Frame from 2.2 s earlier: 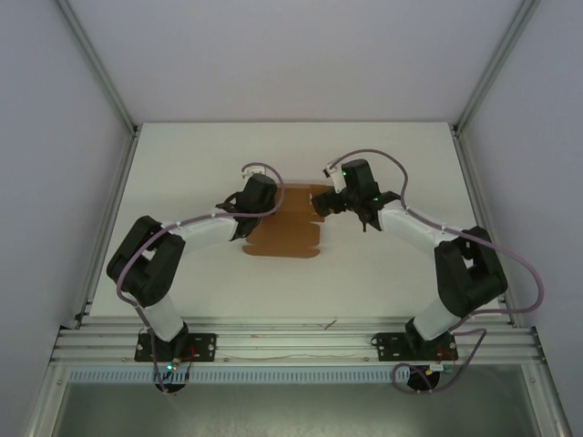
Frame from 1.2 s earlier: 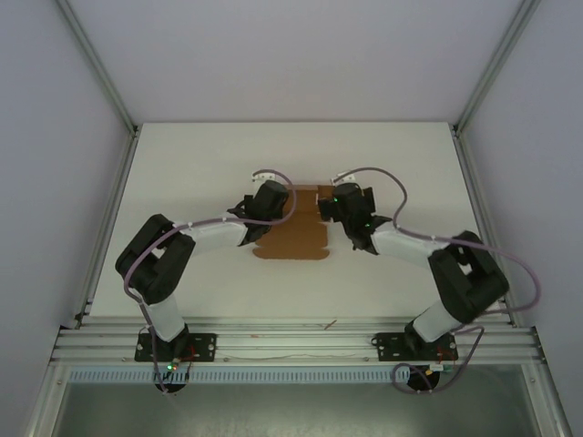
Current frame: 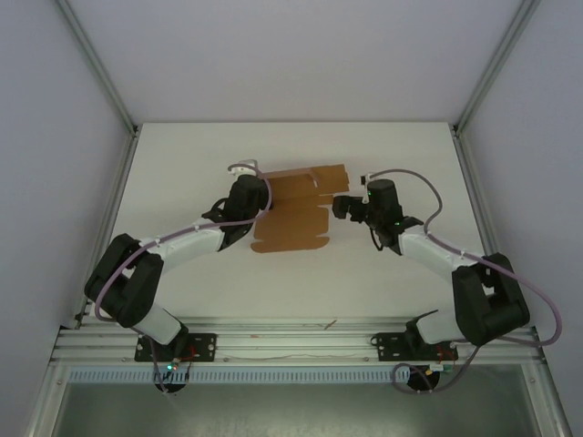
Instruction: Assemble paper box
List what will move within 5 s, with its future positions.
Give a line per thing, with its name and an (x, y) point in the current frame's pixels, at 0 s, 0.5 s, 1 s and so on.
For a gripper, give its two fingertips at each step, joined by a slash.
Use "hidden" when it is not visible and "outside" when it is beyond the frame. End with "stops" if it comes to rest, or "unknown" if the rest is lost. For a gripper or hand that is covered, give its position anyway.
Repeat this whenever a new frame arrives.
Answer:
brown cardboard box: (293, 208) (292, 211) (295, 213) (298, 213) (294, 216) (295, 218) (297, 218) (302, 216) (300, 219) (299, 221) (298, 223)
robot's left gripper: (267, 183)/(268, 183) (269, 187)/(270, 187) (269, 187)/(270, 187) (269, 190)/(270, 189) (269, 191)/(270, 191) (271, 192)/(272, 192) (272, 194)/(274, 194) (275, 194)/(276, 194) stops
robot's right gripper: (333, 204)/(361, 197) (323, 197)/(349, 189) (309, 202)/(338, 191) (312, 203)/(341, 188) (331, 205)/(352, 187) (331, 197)/(334, 193) (334, 194)/(334, 194) (333, 187)/(333, 187) (332, 196)/(336, 193) (330, 201)/(334, 198) (334, 206)/(336, 204)

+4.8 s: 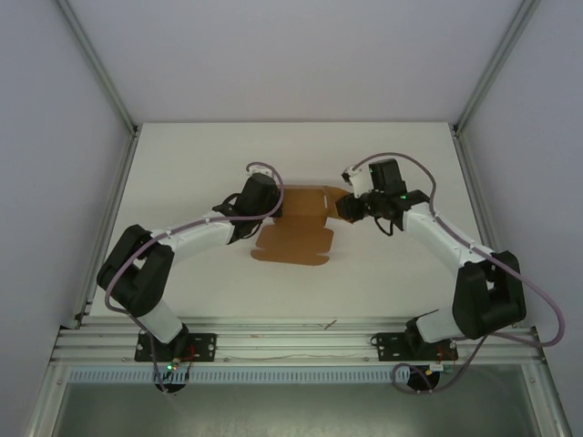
brown cardboard box: (298, 223) (297, 224) (307, 218) (312, 219) (305, 218) (304, 218) (299, 222) (294, 227) (298, 226) (304, 221) (314, 218)
robot's right gripper: (332, 206)/(336, 203) (335, 206)/(335, 205) (337, 189)/(338, 188) (340, 192)/(344, 191) (350, 201)/(373, 195) (358, 190)/(374, 189) (330, 204)/(338, 201) (320, 216)/(327, 212) (316, 218)/(323, 213) (317, 209)/(322, 206) (323, 197)/(325, 196)

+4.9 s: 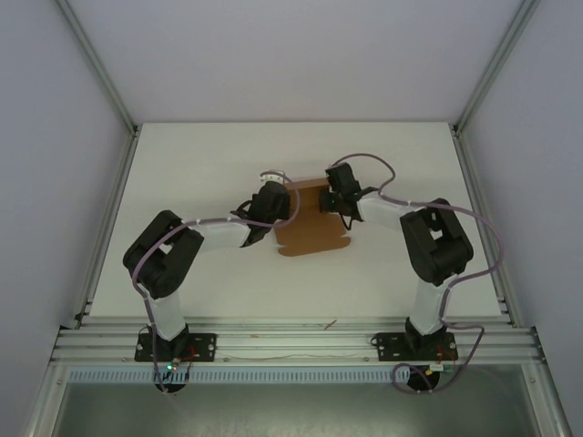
brown cardboard box: (311, 218) (325, 218) (314, 220) (309, 223) (310, 226) (312, 230) (306, 228) (275, 216) (268, 231) (274, 236) (275, 230)
robot's left gripper: (284, 194)/(285, 194) (294, 199)/(295, 199) (286, 196)/(288, 197) (284, 198)/(285, 198) (287, 201)/(288, 201) (283, 209)/(291, 211) (282, 201)/(284, 201) (263, 158)/(264, 159) (282, 211)/(282, 212) (288, 219)/(288, 220) (290, 199)/(289, 217)
robot's right gripper: (322, 198)/(323, 198) (335, 196)/(336, 196) (324, 199)/(341, 196) (325, 183)/(350, 180) (320, 190)/(344, 187) (319, 192)/(342, 189) (318, 187)/(345, 185) (358, 167)/(389, 171) (357, 190)/(389, 190) stops

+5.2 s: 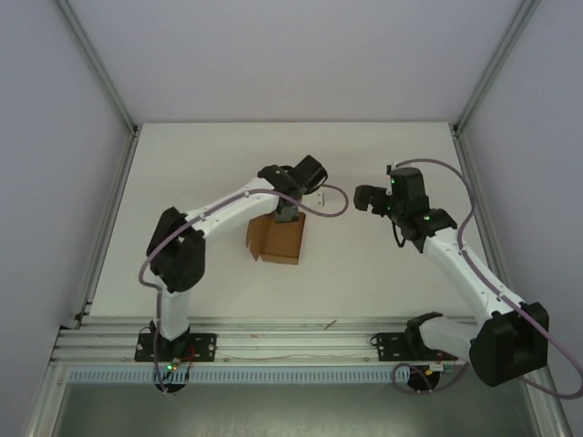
brown cardboard box: (275, 230) (275, 230) (283, 213) (291, 195) (295, 198) (299, 200) (299, 200) (298, 194) (298, 188) (300, 193) (302, 198)
robot's left gripper: (288, 188)/(289, 213) (213, 161)/(249, 168) (204, 185)/(238, 181) (208, 184)/(242, 181) (237, 184)/(267, 193) (260, 160)/(280, 185) (270, 164)/(279, 191) (275, 178)/(275, 179) (279, 165)/(280, 166) (283, 170)/(284, 170) (282, 185)/(283, 185)
robot's right gripper: (356, 195)/(388, 191) (295, 206)/(310, 185) (286, 213)/(288, 209) (311, 218)/(314, 217) (307, 219)/(330, 214) (323, 179)/(340, 152) (320, 188)/(321, 175) (323, 180)/(323, 180) (321, 170)/(321, 170) (319, 172)/(319, 172) (320, 190)/(320, 190)

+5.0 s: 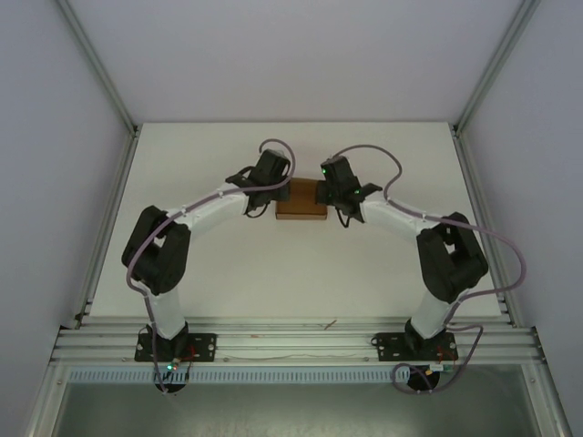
robot's left gripper: (282, 185)/(283, 185) (277, 211)/(284, 213) (259, 196)/(290, 201) (278, 178)/(301, 177) (284, 192)/(296, 191) (282, 194)/(286, 193) (279, 194)/(281, 194) (278, 195)/(280, 194) (264, 176)/(283, 178) (290, 196)/(302, 230) (278, 192)/(289, 225)
robot's right gripper: (320, 189)/(320, 189) (321, 212)/(321, 212) (325, 211)/(325, 211) (325, 212)/(325, 212) (320, 223)/(339, 216) (322, 206)/(351, 202) (310, 187)/(330, 192) (303, 191)/(310, 195) (306, 183)/(311, 187) (312, 179)/(318, 187) (310, 188)/(315, 199)

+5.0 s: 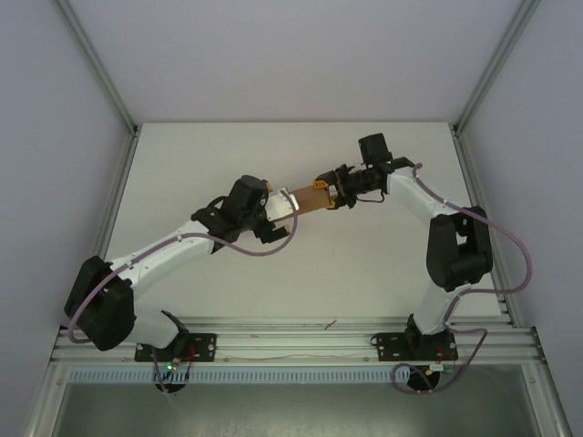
brown cardboard box: (305, 200) (307, 197) (306, 206) (303, 217) (301, 227) (300, 227) (300, 225) (299, 223) stops
robot's left gripper: (278, 192)/(289, 225) (284, 195)/(289, 213) (283, 200)/(287, 214) (281, 229)/(283, 242) (283, 229)/(285, 242) (283, 230)/(285, 242) (282, 227)/(284, 239) (284, 226)/(287, 238) (284, 225)/(287, 236) (284, 218)/(290, 234) (269, 203)/(285, 228)
robot's right gripper: (310, 188)/(315, 199) (312, 185)/(317, 197) (319, 175)/(333, 200) (344, 179)/(368, 167) (325, 218)/(331, 196) (322, 214)/(325, 201) (318, 207)/(318, 207) stops

